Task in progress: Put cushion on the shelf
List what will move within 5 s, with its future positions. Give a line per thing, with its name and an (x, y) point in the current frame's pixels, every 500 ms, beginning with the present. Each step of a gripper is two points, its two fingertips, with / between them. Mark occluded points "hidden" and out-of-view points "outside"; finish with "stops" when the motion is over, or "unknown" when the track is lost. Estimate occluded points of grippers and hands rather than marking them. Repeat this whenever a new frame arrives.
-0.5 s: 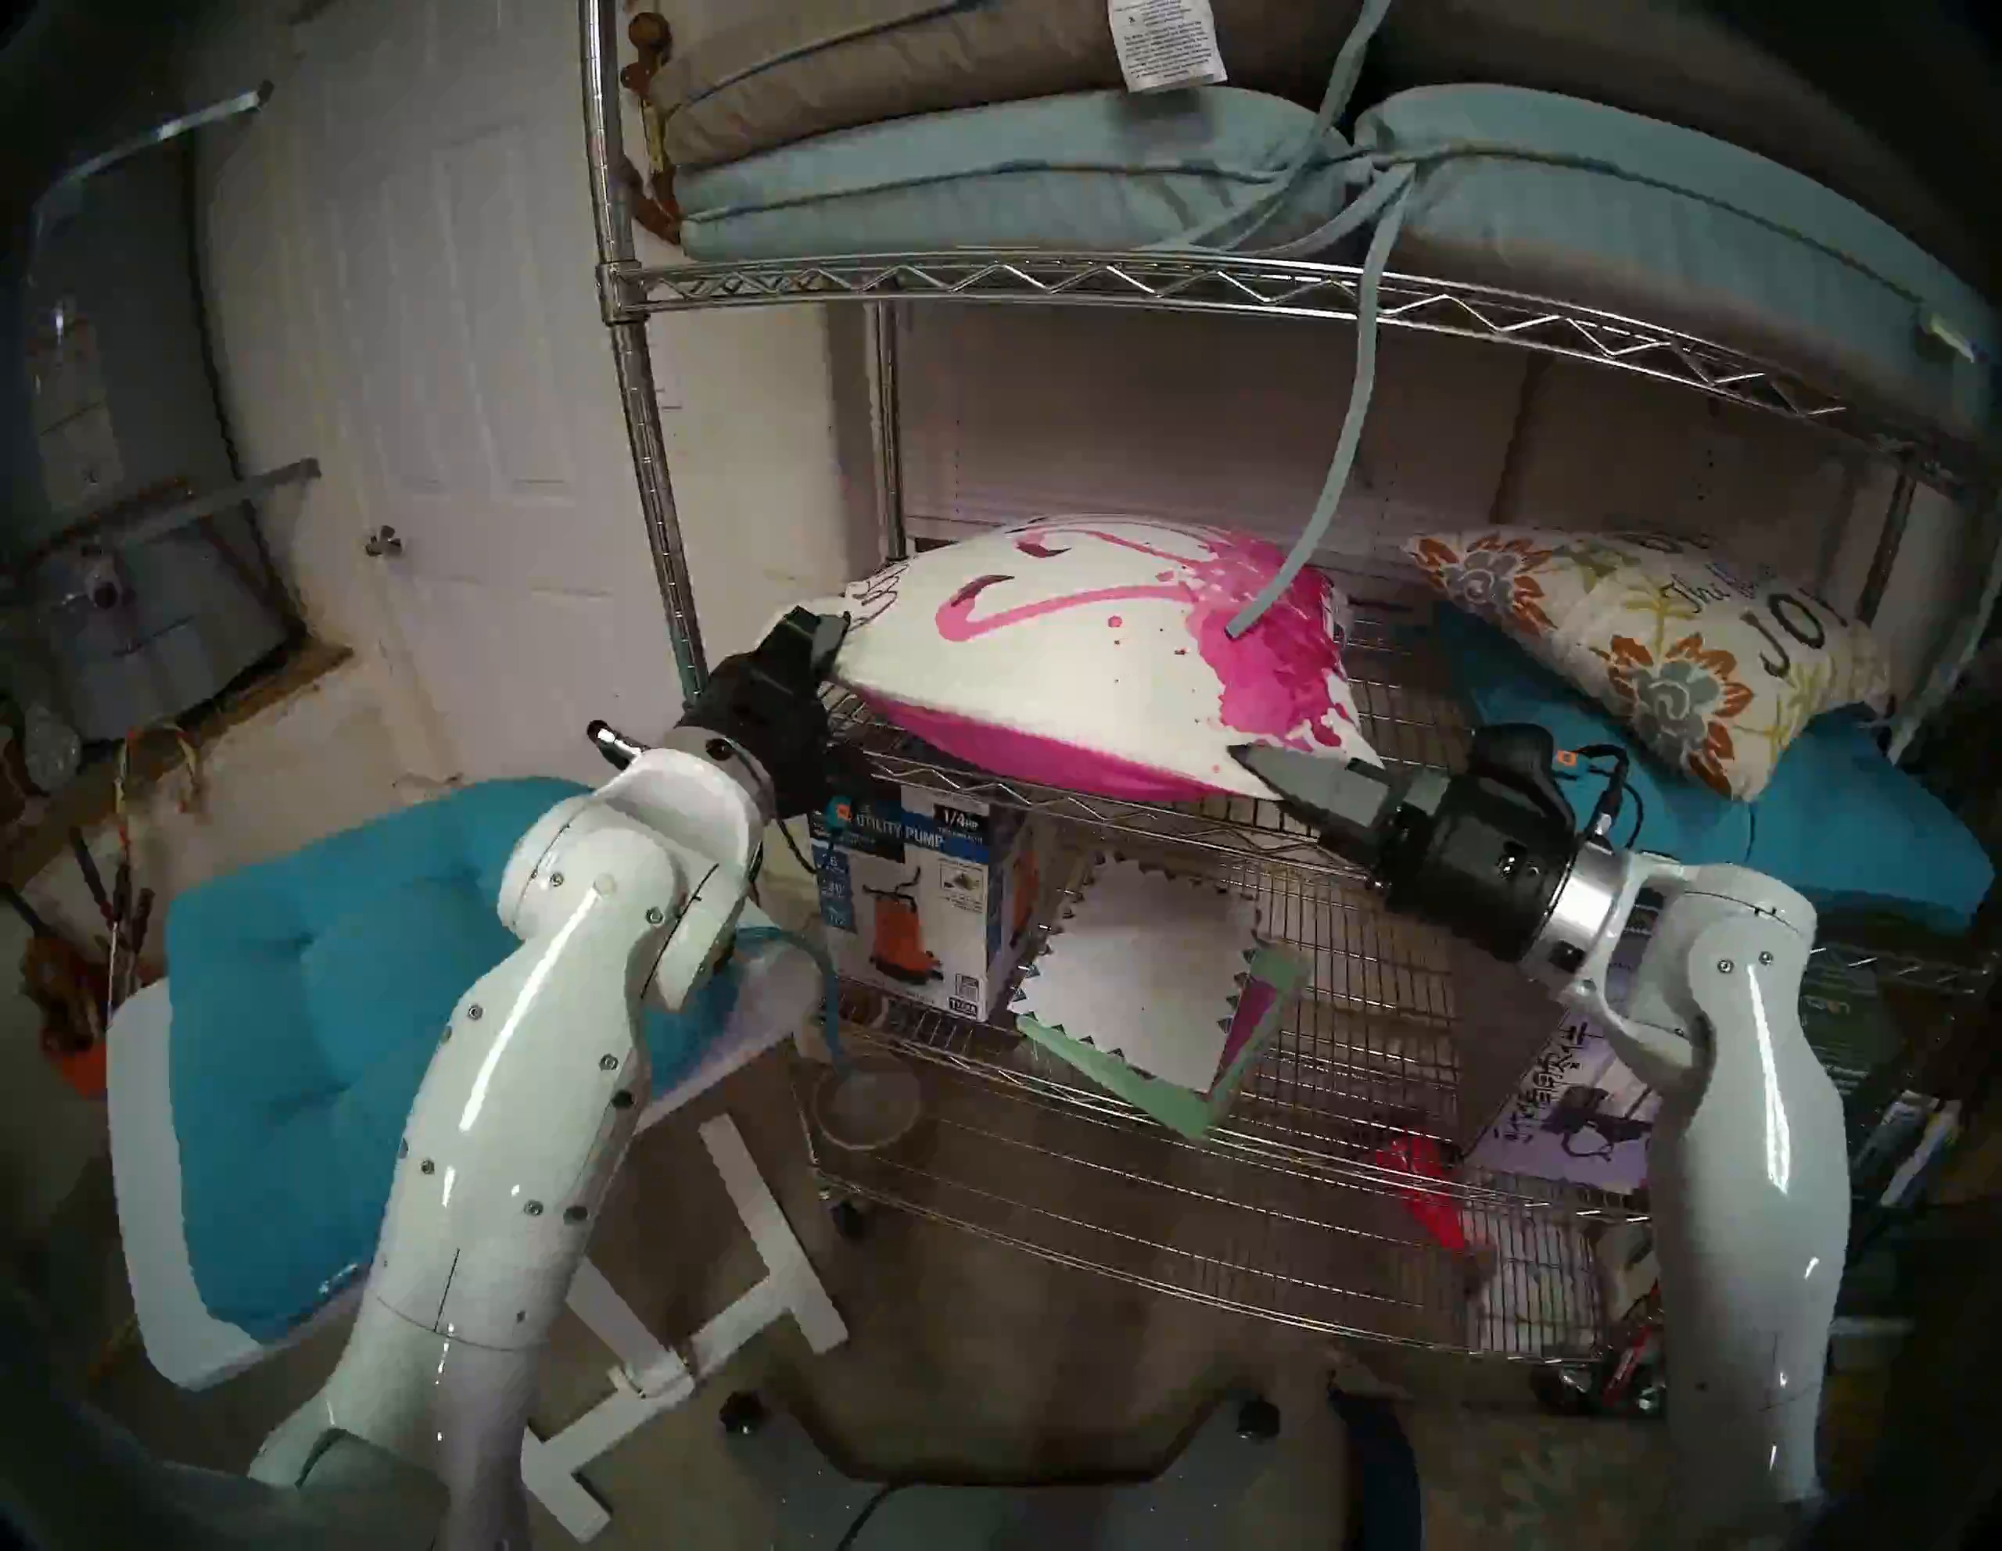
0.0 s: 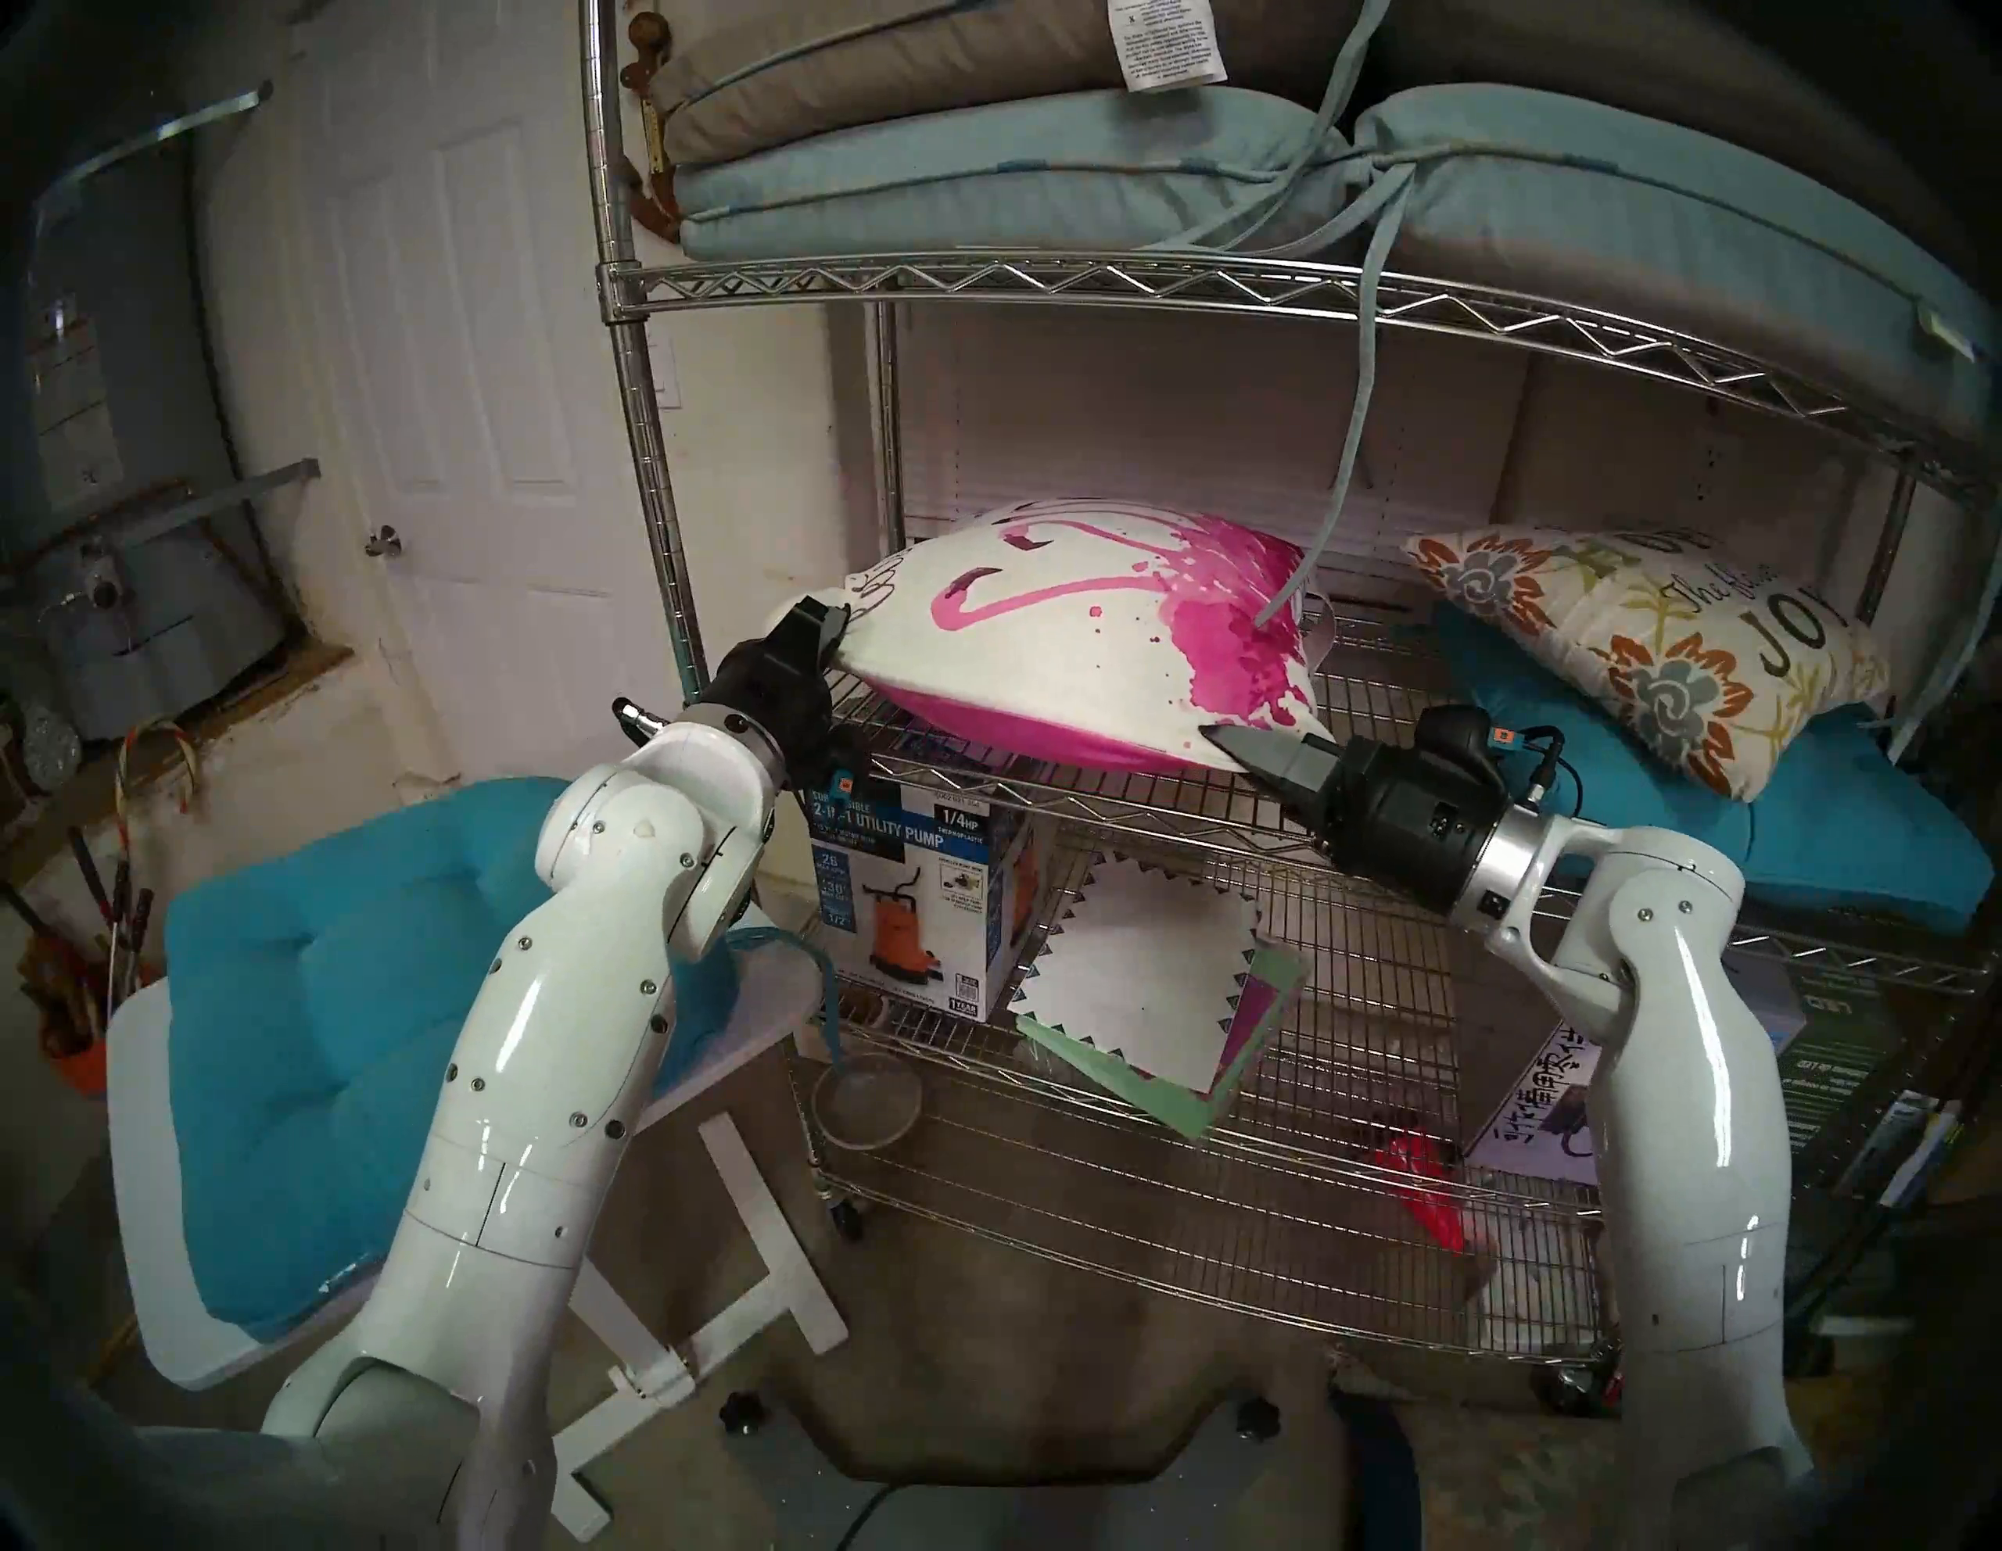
pink and white flamingo cushion: (1079, 632) (1065, 614) (1050, 596) (1041, 583) stops
robot's left gripper: (834, 607)/(829, 618) (829, 603)/(824, 614) (835, 598)/(830, 607) (838, 582)/(833, 592) (835, 572)/(830, 581) (820, 533)/(786, 598) (816, 536)/(781, 600) (803, 554)/(767, 621) (790, 570)/(754, 640) (777, 566)/(743, 641) (758, 568)/(727, 650)
robot's right gripper: (1212, 739)/(1211, 737) (1180, 711)/(1179, 709) (1165, 693)/(1164, 692) (1162, 674)/(1162, 672) (1161, 666)/(1160, 665) (1180, 683)/(1155, 641) (1183, 678)/(1159, 637) (1191, 689)/(1168, 647) (1198, 711)/(1174, 666) (1201, 718)/(1178, 671) (1208, 700)/(1188, 651)

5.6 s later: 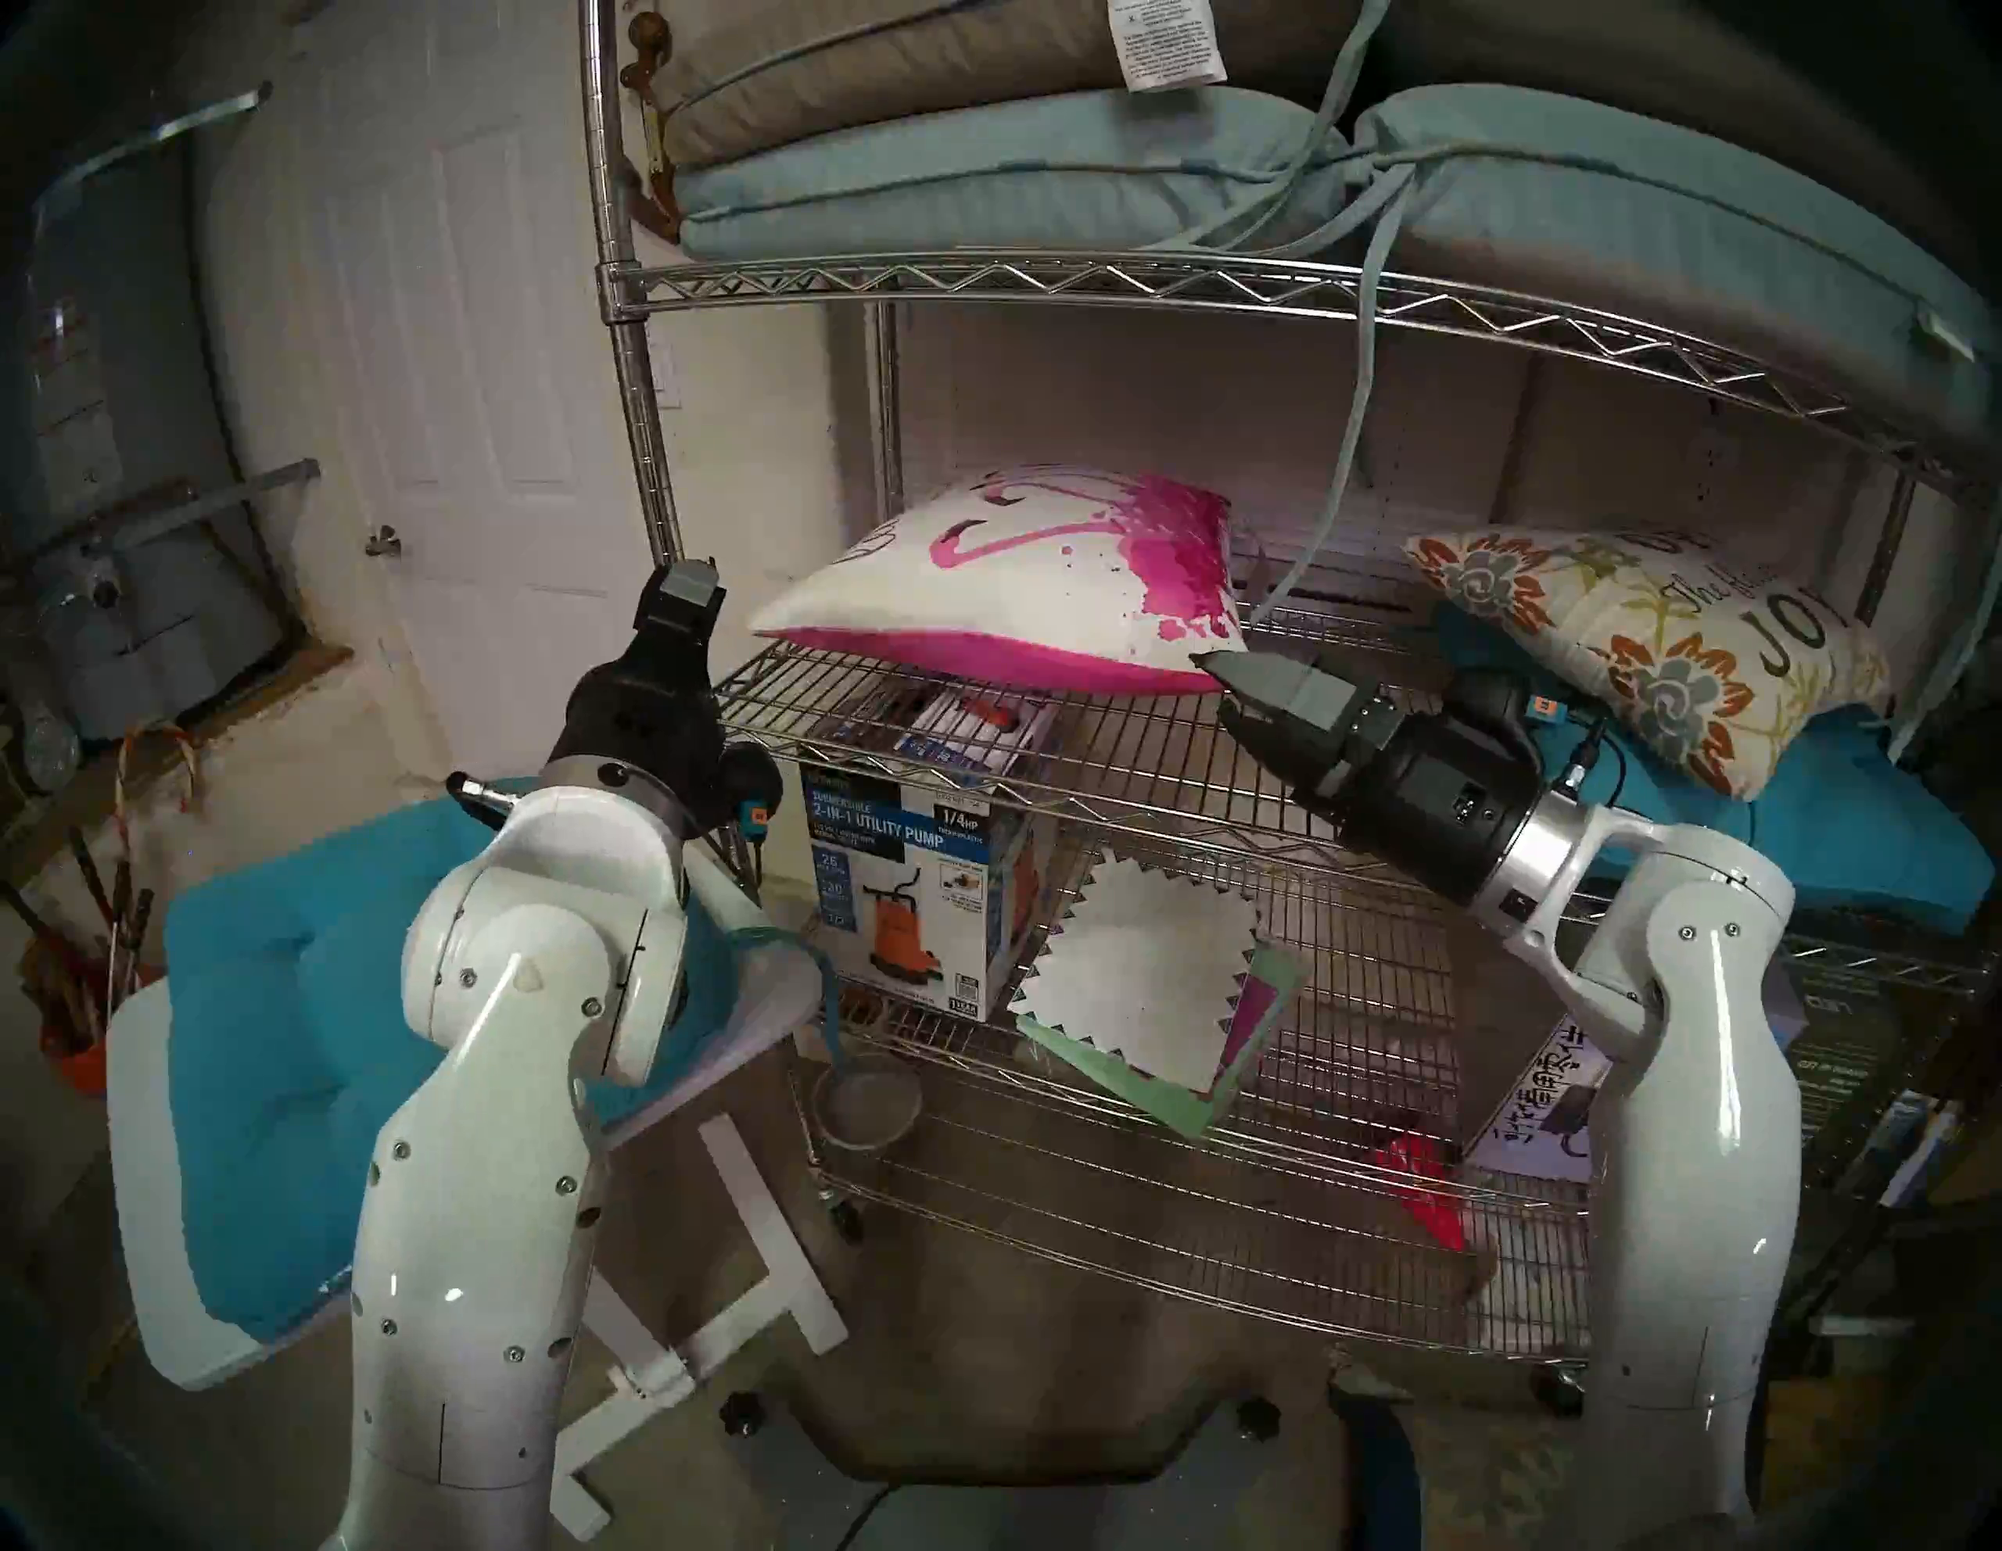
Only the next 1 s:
robot's left gripper: (699, 567)/(674, 661) (676, 557)/(652, 661) (653, 568)/(629, 674)
robot's right gripper: (1224, 716)/(1205, 664) (1251, 703)/(1236, 644) (1280, 727)/(1270, 663)

